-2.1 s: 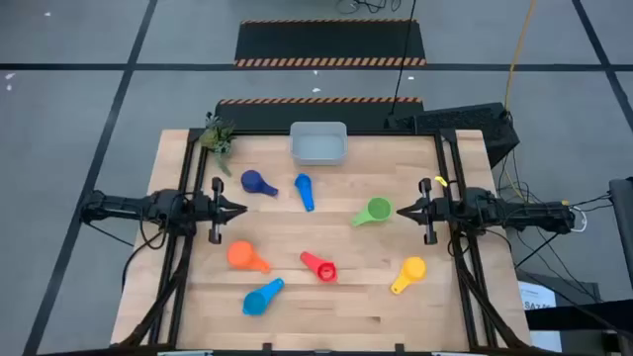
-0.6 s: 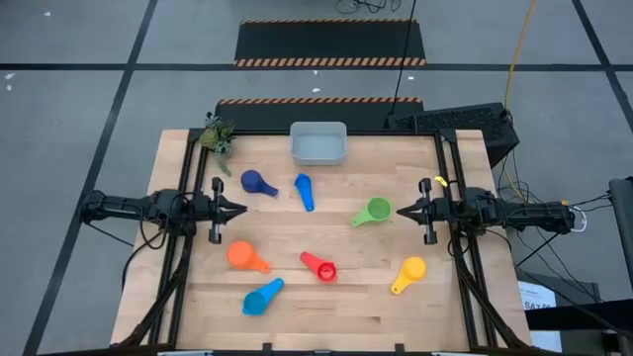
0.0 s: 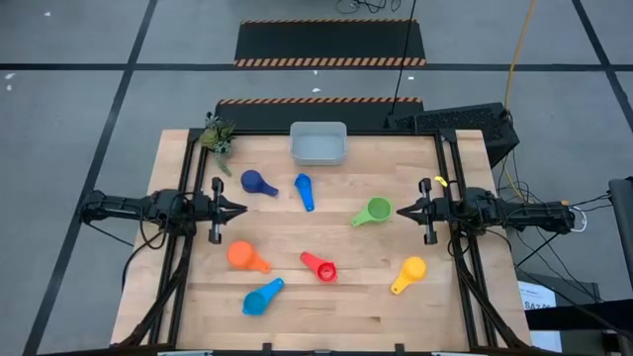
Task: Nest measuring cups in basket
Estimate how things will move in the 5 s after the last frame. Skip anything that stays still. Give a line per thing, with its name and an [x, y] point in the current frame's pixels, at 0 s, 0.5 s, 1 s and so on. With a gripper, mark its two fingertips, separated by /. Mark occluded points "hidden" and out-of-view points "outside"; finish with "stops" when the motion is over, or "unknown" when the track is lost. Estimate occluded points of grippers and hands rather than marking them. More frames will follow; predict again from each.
robot's left gripper: [248, 208]/[248, 211] [248, 208]/[248, 211] [248, 208]/[248, 211] [248, 208]/[248, 211] [248, 208]/[248, 211] [248, 208]/[248, 211] [245, 206]/[245, 208] [240, 197]/[240, 198] [241, 214]/[241, 214] [268, 240]/[268, 241] [252, 263]/[258, 269]
robot's right gripper: [395, 215]/[395, 215] [395, 200]/[395, 200] [400, 188]/[400, 188] [418, 165]/[418, 165] [405, 167]/[405, 167] [365, 172]/[365, 172] [346, 203]/[346, 203] [331, 211]/[331, 211] [337, 221]/[337, 221] [337, 210]/[337, 210] [365, 216]/[365, 216]

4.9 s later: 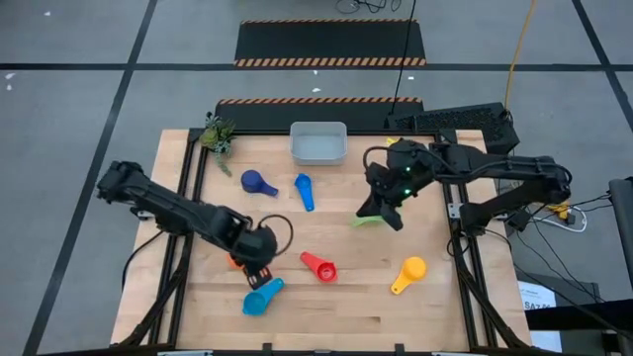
orange measuring cup: [246, 256] [246, 256] [246, 256] [246, 256] [246, 256] [246, 256] [246, 254] [245, 253] [259, 237] [282, 211] [322, 195]
robot's left gripper: [258, 265]/[261, 269] [264, 267]/[276, 271] [263, 269]/[276, 273] [263, 263]/[269, 265] [259, 261]/[271, 267] [263, 262]/[272, 266] [262, 265]/[270, 269] [261, 266]/[261, 266] [268, 260]/[269, 260] [280, 221]/[280, 221] [313, 205]/[313, 206]
robot's right gripper: [358, 216]/[358, 216] [386, 218]/[386, 218] [390, 219]/[390, 219] [390, 219]/[390, 219] [391, 219]/[391, 219] [393, 220]/[393, 220] [394, 220]/[394, 220] [394, 220]/[394, 220] [392, 216]/[392, 216] [382, 207]/[382, 207] [382, 193]/[382, 191]

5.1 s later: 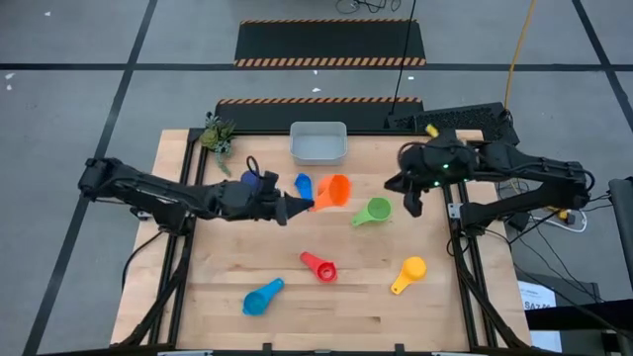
orange measuring cup: [330, 193] [329, 201] [327, 210] [325, 216] stops
green measuring cup: [374, 211] [374, 211] [374, 211] [374, 211] [374, 211] [374, 211] [374, 211] [374, 211] [375, 210] [369, 204] [348, 201]
robot's left gripper: [314, 203]/[314, 203] [302, 210]/[302, 210] [308, 214]/[308, 214] [313, 224]/[313, 224] [304, 228]/[309, 226] [302, 226]/[309, 223] [293, 213]/[302, 213] [296, 209]/[306, 213] [296, 209]/[307, 213] [291, 209]/[303, 214] [289, 213]/[301, 215]
robot's right gripper: [385, 188]/[386, 186] [396, 177]/[397, 174] [394, 178]/[395, 175] [397, 180]/[397, 177] [398, 182]/[398, 179] [394, 218]/[394, 211] [391, 228]/[387, 218] [387, 224]/[383, 216] [385, 221]/[385, 220] [380, 219]/[380, 219] [356, 210]/[356, 210]

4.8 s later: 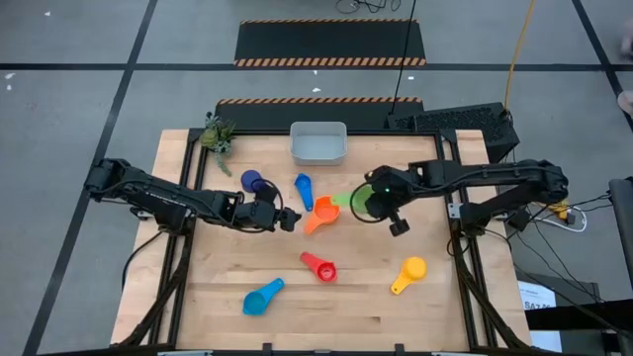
green measuring cup: [358, 200] [334, 204] [322, 213] [320, 208] [322, 208] [324, 212] stops
robot's left gripper: [289, 212]/[301, 216] [280, 208]/[292, 211] [268, 204]/[280, 207] [268, 206]/[280, 209] [268, 206]/[280, 209] [268, 205]/[280, 209] [268, 205]/[280, 209] [271, 201]/[282, 205] [271, 226]/[280, 231] [261, 229]/[272, 235] [261, 212]/[272, 222]
robot's right gripper: [368, 213]/[368, 212] [345, 213]/[345, 213] [333, 218]/[333, 218] [333, 210]/[332, 210] [337, 214]/[336, 213] [339, 218]/[337, 216] [340, 218]/[332, 210] [336, 212]/[335, 199] [350, 207]/[353, 195] [360, 200]/[363, 188] [373, 201]/[377, 190]

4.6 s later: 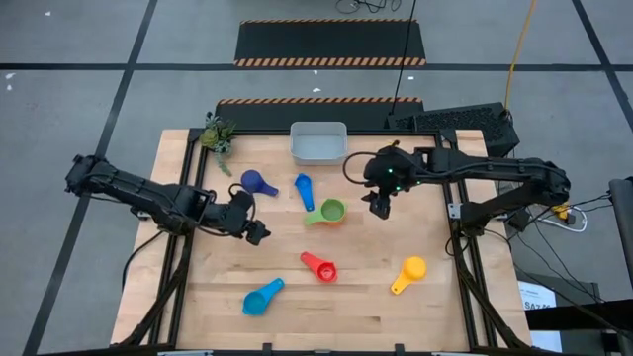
robot's left gripper: [259, 227]/[271, 233] [261, 207]/[272, 218] [262, 210]/[272, 221] [266, 191]/[273, 205] [272, 162]/[278, 179] [270, 191]/[278, 207] [272, 205]/[277, 220] [269, 197]/[276, 216] [271, 184]/[279, 201] stops
robot's right gripper: [362, 199]/[366, 187] [374, 200]/[379, 190] [380, 204]/[384, 193] [372, 194]/[377, 184] [359, 179]/[362, 166] [349, 229]/[348, 214] [337, 250]/[337, 235] [335, 250]/[337, 235] [336, 245]/[338, 231] stops

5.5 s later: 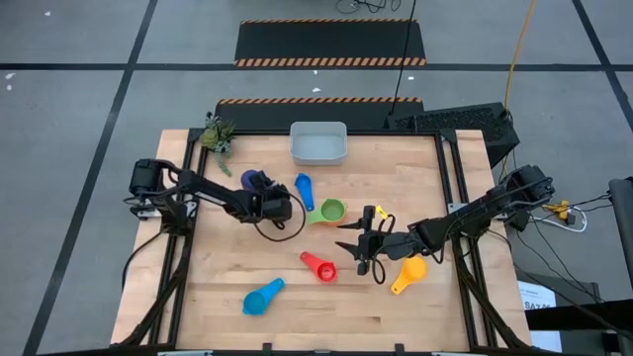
navy blue measuring cup: [257, 183] [255, 183] [252, 181] [257, 188] [271, 189] [292, 205] [308, 210] [321, 208] [332, 205] [335, 190] [328, 174]
robot's left gripper: [271, 184]/[277, 196] [269, 187]/[272, 195] [270, 193]/[270, 193] [281, 193]/[281, 194] [289, 193]/[290, 193] [299, 212]/[299, 212] [309, 217]/[309, 217] [310, 216]/[310, 216] [312, 213]/[312, 214] [314, 192]/[314, 193] [314, 174]/[314, 175]
robot's right gripper: [336, 240]/[337, 226] [335, 240]/[337, 226] [335, 240]/[337, 226] [336, 240]/[338, 226] [338, 233]/[341, 219] [338, 225]/[341, 212] [349, 213]/[353, 200] [353, 204]/[358, 191] [359, 205]/[365, 195] [358, 212]/[363, 205] [338, 198]/[341, 189]

